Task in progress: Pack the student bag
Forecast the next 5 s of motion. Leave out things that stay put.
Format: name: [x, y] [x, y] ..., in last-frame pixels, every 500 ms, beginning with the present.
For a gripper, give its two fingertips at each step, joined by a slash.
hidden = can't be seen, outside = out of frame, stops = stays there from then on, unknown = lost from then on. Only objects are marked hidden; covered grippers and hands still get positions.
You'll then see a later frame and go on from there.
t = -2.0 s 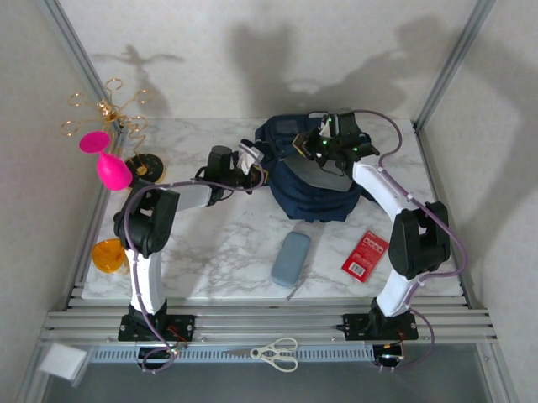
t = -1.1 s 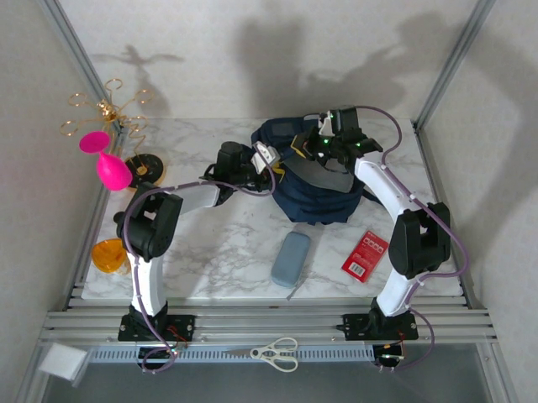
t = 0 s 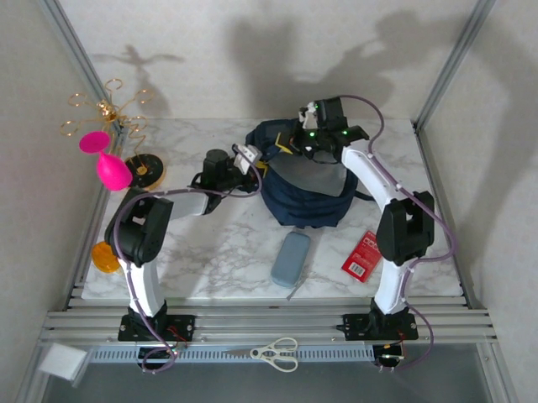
navy blue backpack: [303, 173] [288, 180] [285, 180] [285, 177] [285, 177] [285, 177] [285, 177] stops
light blue pencil case: [291, 259] [288, 265] [288, 266] [288, 266] [289, 266] [294, 264] [314, 251] [334, 238] [336, 225] [331, 212] [306, 179]
left gripper: [268, 166]/[265, 174] [242, 163]/[240, 170] [239, 164]/[242, 181] [256, 215]/[256, 225] [273, 255]/[272, 266] [281, 258]/[280, 268] [287, 235]/[285, 242] [293, 211]/[290, 216] [295, 189]/[291, 194] [295, 170]/[291, 175] [295, 167]/[291, 172]
right gripper: [276, 143]/[282, 149] [268, 146]/[272, 152] [268, 153]/[274, 163] [288, 210]/[307, 223] [295, 255]/[312, 269] [298, 253]/[307, 263] [320, 243]/[328, 252] [342, 232]/[349, 241] [345, 221]/[352, 230] [340, 208]/[347, 217] [314, 178]/[319, 189]

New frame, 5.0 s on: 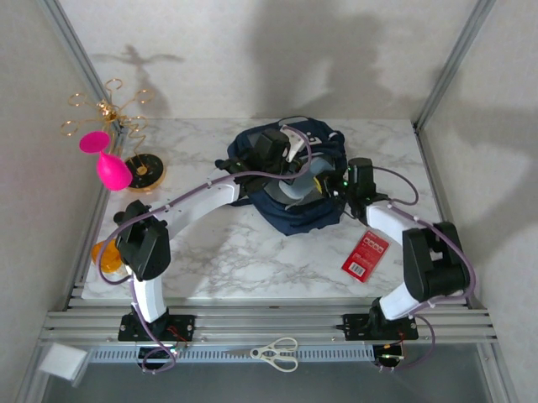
navy blue backpack: [288, 174] [291, 175] [291, 175] [292, 175] [272, 177] stops
light blue pencil case: [306, 179] hidden [306, 154] hidden hidden hidden hidden hidden hidden hidden hidden
left gripper: [295, 167]/[291, 172] [298, 162]/[293, 168] [297, 165]/[293, 170] [300, 181]/[295, 187] [298, 190]/[294, 196] [301, 182]/[300, 192] [265, 198]/[267, 209] [235, 208]/[236, 219] [225, 204]/[224, 216] [225, 200]/[223, 212] [223, 202]/[222, 212]
right gripper: [314, 178]/[319, 189] [303, 166]/[308, 175] [333, 165]/[341, 186] [319, 156]/[330, 175] [294, 144]/[301, 154] [318, 136]/[331, 148] [291, 186]/[300, 198] [252, 214]/[257, 226] [228, 203]/[234, 215] [223, 202]/[230, 213] [222, 196]/[232, 211]

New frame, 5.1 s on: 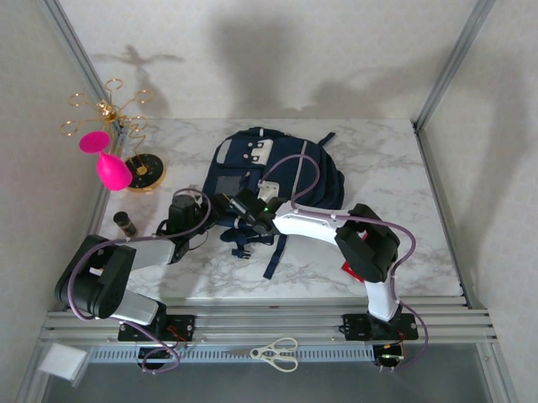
navy blue backpack: [273, 180] [277, 177] [277, 178] [277, 178] [262, 175] [258, 175] stops
left gripper: [222, 203]/[221, 212] [225, 186]/[229, 195] [246, 199]/[242, 220] [255, 203]/[251, 219] [231, 179]/[231, 187] [246, 189]/[238, 209] [257, 193]/[247, 216] [259, 195]/[249, 217] [259, 193]/[251, 214] [262, 195]/[256, 212] [251, 193]/[249, 201]
right gripper: [222, 195]/[233, 211] [244, 198]/[250, 210] [251, 199]/[256, 210] [254, 200]/[258, 210] [284, 201]/[287, 217] [287, 201]/[291, 218] [280, 204]/[283, 218] [278, 209]/[284, 223] [282, 207]/[288, 222] [281, 205]/[287, 220] [288, 200]/[293, 216]

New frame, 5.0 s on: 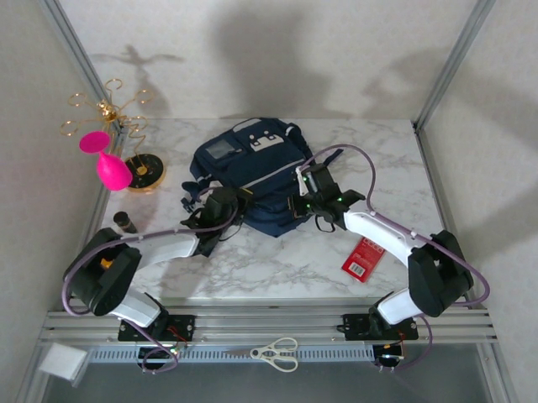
navy blue backpack: [256, 175] [250, 177] [250, 177] [247, 180] [243, 182] [238, 188] [235, 191] stops
left gripper: [251, 193]/[249, 201] [221, 175]/[221, 181] [239, 191]/[231, 213] [236, 193]/[229, 216] [234, 196]/[226, 218] [219, 201]/[213, 215] [208, 203]/[203, 213] [203, 202]/[198, 212] [206, 193]/[194, 221] [209, 198]/[200, 219] [212, 202]/[205, 218]
right gripper: [288, 200]/[293, 216] [271, 201]/[277, 218] [266, 201]/[273, 220] [272, 201]/[278, 219] [278, 200]/[282, 218] [277, 200]/[282, 217] [273, 200]/[280, 217] [271, 196]/[277, 214] [280, 197]/[285, 214] [277, 196]/[283, 213] [274, 194]/[280, 211]

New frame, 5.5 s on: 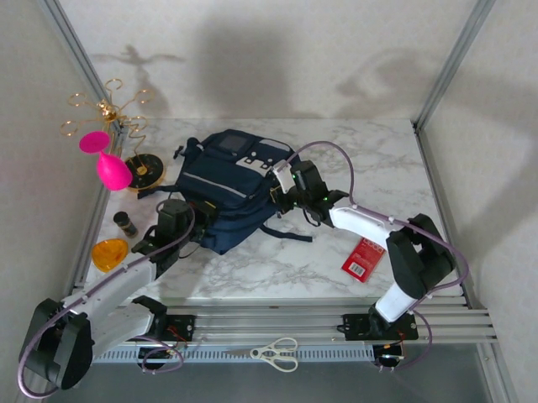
navy blue backpack: [233, 187] [233, 186] [237, 182] [238, 182] [238, 182] [241, 190] [242, 195] [238, 192] [234, 189] stops
left gripper: [215, 207]/[211, 217] [212, 205]/[207, 214] [216, 200]/[209, 213] [222, 200]/[213, 215] [226, 200]/[217, 216] [228, 194]/[223, 208] [231, 184]/[226, 196] [232, 199]/[230, 210] [234, 216]/[235, 226] [241, 215]/[240, 225] [247, 214]/[245, 224]
right gripper: [272, 192]/[278, 210] [275, 189]/[282, 206] [275, 181]/[282, 194] [254, 174]/[263, 185] [257, 175]/[266, 185] [268, 185]/[277, 195] [267, 193]/[277, 204] [255, 196]/[265, 207] [243, 197]/[253, 209] stops

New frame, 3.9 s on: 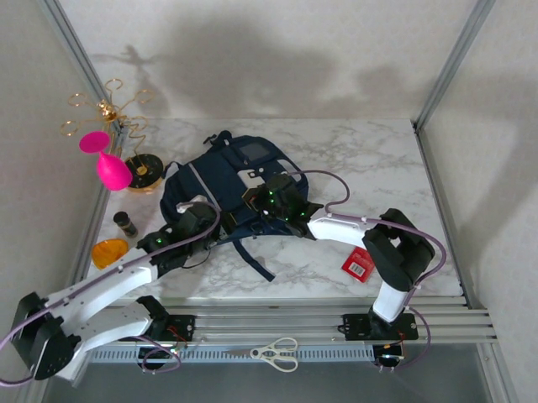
navy blue backpack: [234, 189] [233, 189] [233, 189] [232, 189] [231, 190] [230, 190] [239, 191] [249, 192] [250, 190] [250, 190] [266, 186]
left gripper: [233, 217]/[235, 227] [239, 215]/[239, 226] [246, 214]/[244, 224] [247, 214]/[245, 224] [245, 211]/[243, 220] [241, 210]/[240, 219] [237, 210]/[235, 220] [232, 210]/[230, 221] [240, 213]/[238, 223] stops
right gripper: [243, 197]/[253, 209] [242, 197]/[252, 209] [241, 197]/[252, 209] [240, 196]/[251, 210] [238, 198]/[249, 210] [239, 197]/[249, 210] [251, 191]/[262, 204] [267, 184]/[279, 197] [267, 183]/[285, 205] [245, 204]/[257, 222] [273, 196]/[285, 211]

